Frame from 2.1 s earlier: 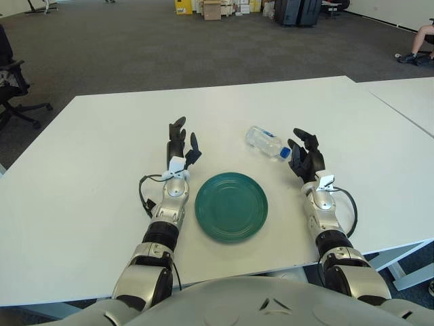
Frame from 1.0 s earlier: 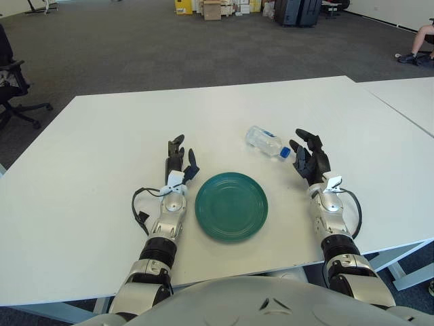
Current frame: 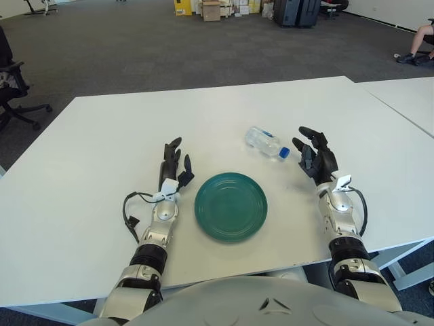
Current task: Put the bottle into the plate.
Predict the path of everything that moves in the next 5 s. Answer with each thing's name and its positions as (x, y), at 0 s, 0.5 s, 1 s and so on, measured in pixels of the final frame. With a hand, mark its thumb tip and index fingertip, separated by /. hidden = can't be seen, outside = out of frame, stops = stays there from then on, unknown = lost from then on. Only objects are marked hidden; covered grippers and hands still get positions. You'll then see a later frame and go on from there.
left robot hand: (187, 155)/(180, 138) (182, 153)/(176, 137) (180, 152)/(172, 137) (182, 151)/(174, 135) (181, 150)/(174, 133) (182, 149)/(173, 132) (181, 149)/(173, 132) (182, 149)/(173, 132) (179, 151)/(171, 134) stops
right robot hand: (304, 146)/(300, 128) (307, 143)/(301, 124) (311, 101)/(312, 80) (273, 62)/(286, 26) (244, 63)/(253, 21) (229, 87)/(233, 48) (237, 109)/(243, 77) (239, 108)/(245, 75) (246, 103)/(256, 70) (251, 109)/(261, 77) (252, 117)/(262, 85)

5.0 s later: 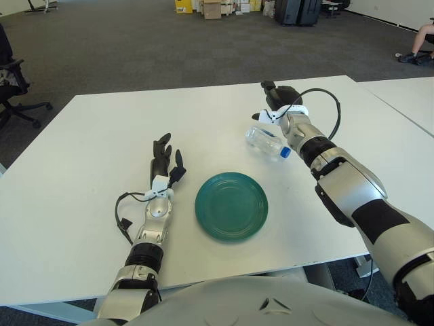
right robot hand: (252, 117)/(262, 85) (255, 128)/(263, 98) (258, 140)/(263, 112) (258, 150)/(261, 123) (256, 156)/(258, 129) (254, 158)/(255, 131) (252, 160)/(253, 132) (251, 161)/(252, 134) (252, 163)/(252, 135) (256, 164)/(252, 136) (258, 164)/(253, 137)

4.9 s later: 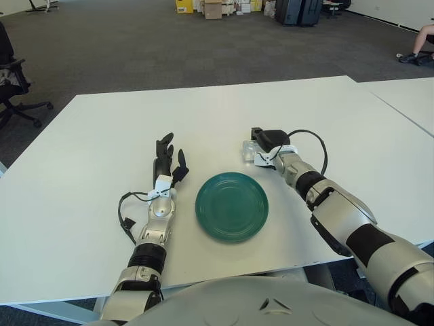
clear plastic bottle with blue cap: (266, 151) (267, 150) (268, 137) (257, 121) (249, 124) (242, 138) (241, 160) (239, 174) (239, 178) (239, 183) (239, 186)
right robot hand: (258, 164)/(253, 137) (258, 163)/(254, 136) (258, 149)/(255, 125) (248, 135)/(243, 109) (241, 141)/(235, 112) (239, 158)/(228, 127) (241, 179)/(224, 150) (243, 193)/(221, 166) (244, 197)/(221, 171) (244, 201)/(221, 176) (244, 203)/(221, 180)

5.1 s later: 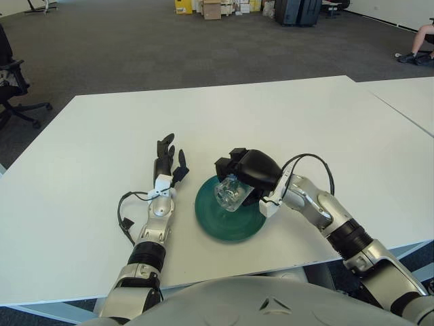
clear plastic bottle with blue cap: (239, 187) (236, 190) (233, 192) (230, 195) (229, 196) (229, 197) (229, 200) (228, 200) (226, 201) (222, 204) (220, 205)
right robot hand: (243, 204)/(220, 181) (241, 206)/(218, 183) (239, 207)/(216, 185) (237, 210)/(213, 188) (236, 211)/(212, 190) (236, 212)/(212, 191) (237, 214)/(212, 193) (235, 217)/(211, 193) (235, 220)/(211, 192) (232, 220)/(207, 190) (230, 214)/(205, 181)

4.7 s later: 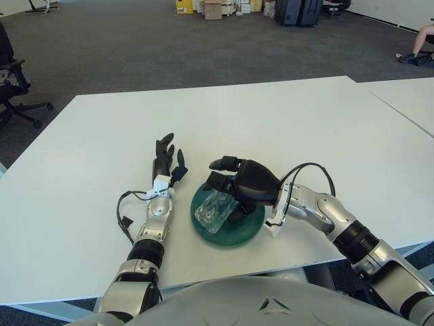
right robot hand: (229, 221)/(204, 190) (230, 209)/(205, 175) (230, 197)/(206, 160) (237, 151)/(220, 109) (258, 108)/(246, 73) (270, 103)/(261, 80) (271, 112)/(268, 101) (274, 115)/(273, 110) (260, 145)/(260, 141) (259, 147)/(261, 143) (258, 149)/(261, 146)

